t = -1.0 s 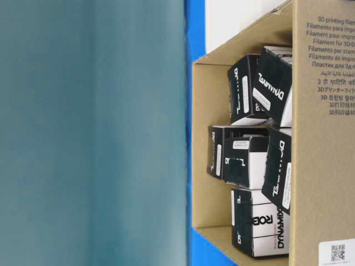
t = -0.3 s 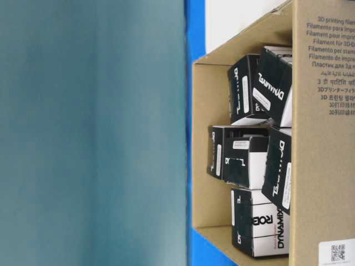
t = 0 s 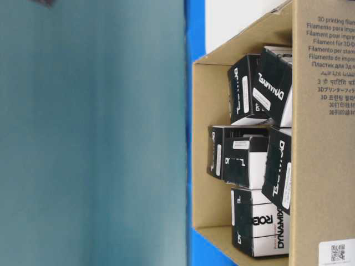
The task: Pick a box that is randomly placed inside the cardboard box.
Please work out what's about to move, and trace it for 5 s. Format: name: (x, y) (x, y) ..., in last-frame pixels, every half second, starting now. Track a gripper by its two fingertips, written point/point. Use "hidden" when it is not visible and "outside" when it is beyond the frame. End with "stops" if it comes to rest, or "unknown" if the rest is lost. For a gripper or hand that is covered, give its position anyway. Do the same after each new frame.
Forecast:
black and white Dynamixel box: (252, 90) (252, 90) (252, 90) (252, 90) (252, 90) (251, 94) (222, 80) (174, 53) (150, 26) (204, 8) (229, 8)
black robot gripper: (53, 2)/(50, 6) (136, 68)/(134, 75) (179, 92)/(177, 100) (213, 79)/(208, 92) (245, 71)/(237, 87) (269, 78)/(257, 93) (243, 68)/(231, 81) (187, 43)/(180, 53) (157, 18)/(152, 27) (210, 0)/(205, 8) (235, 0)/(228, 9)

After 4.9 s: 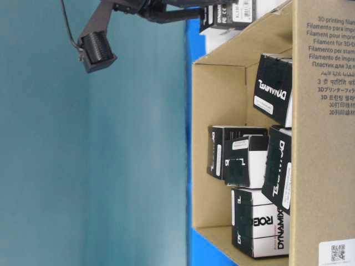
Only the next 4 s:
black robot gripper: (234, 0)/(227, 9) (240, 0)/(229, 10) (200, 13)/(192, 20) (125, 26)/(120, 33) (85, 37)/(81, 45) (60, 60)/(57, 66) outside outside outside

